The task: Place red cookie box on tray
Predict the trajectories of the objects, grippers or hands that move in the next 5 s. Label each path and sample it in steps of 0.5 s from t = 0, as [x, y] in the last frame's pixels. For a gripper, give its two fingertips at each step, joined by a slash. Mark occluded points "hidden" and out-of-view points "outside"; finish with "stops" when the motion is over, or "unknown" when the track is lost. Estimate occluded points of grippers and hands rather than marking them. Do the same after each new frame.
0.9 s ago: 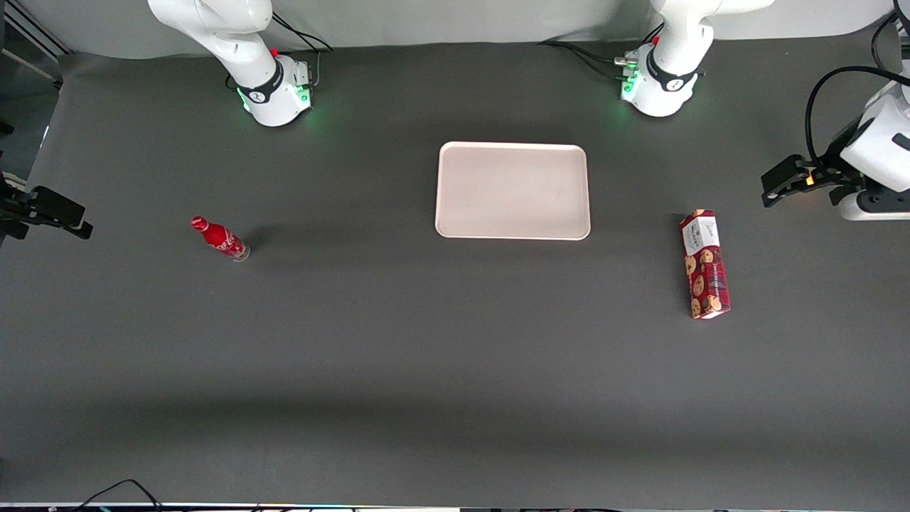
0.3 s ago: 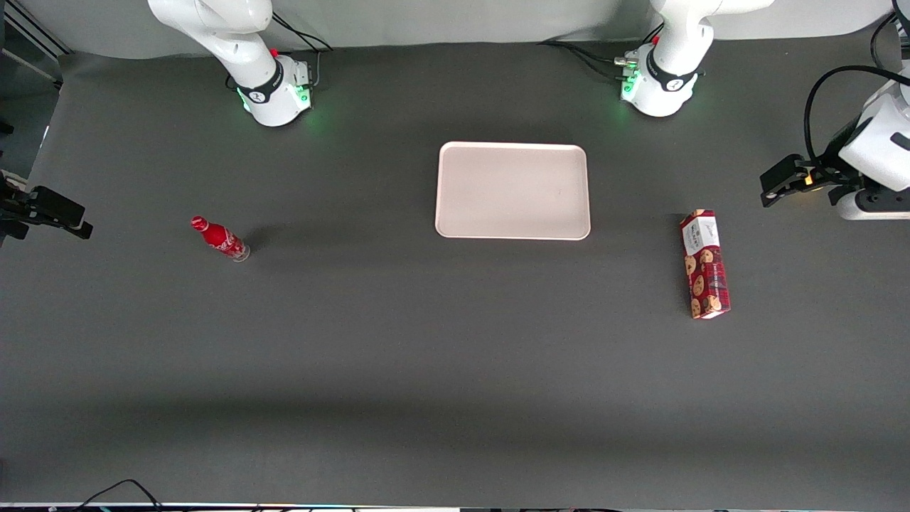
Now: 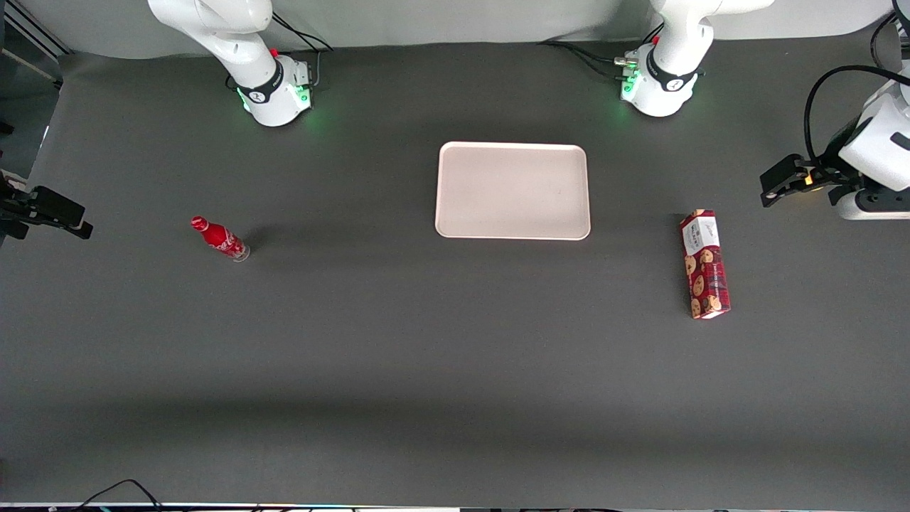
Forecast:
red cookie box: [705, 265] [705, 265] [705, 265] [705, 265] [705, 265] [705, 265] [705, 265] [717, 269] [753, 248] [762, 218] [648, 201]
gripper: [765, 201]/[828, 200] [764, 198]/[825, 196] [755, 211]/[811, 209] [720, 230]/[766, 230] [695, 238]/[736, 240] [685, 253]/[722, 255] [689, 257]/[714, 259] [701, 262]/[708, 262] [748, 249]/[756, 250] [765, 213]/[774, 214] [636, 191]/[645, 190]

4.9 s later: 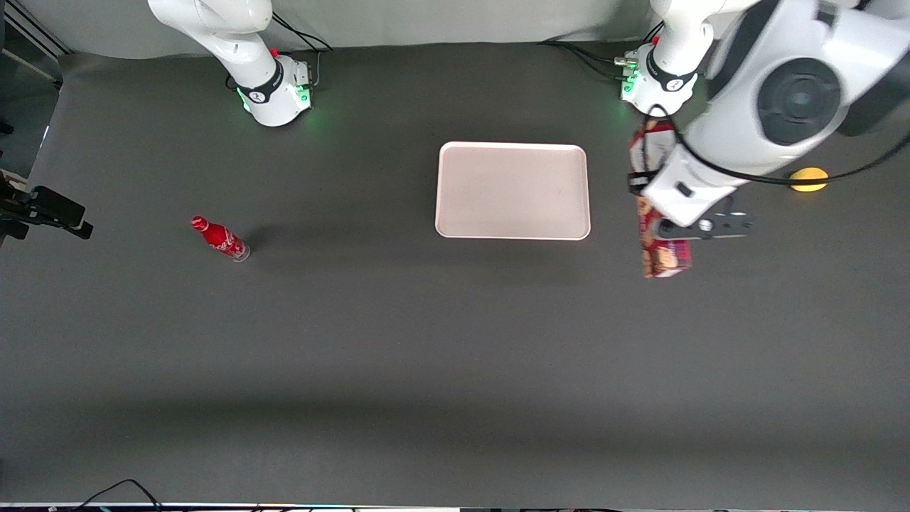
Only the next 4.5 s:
red cookie box: [660, 201] [580, 200] [574, 195] [571, 191] stops
gripper: [652, 193]/[661, 192] [573, 194]/[580, 193] [564, 188]/[570, 188] [567, 186]/[573, 186] [567, 182]/[573, 182] [560, 181]/[578, 181] [551, 181]/[586, 180] [560, 175]/[603, 170] [666, 189]/[723, 183] [750, 221]/[812, 216]

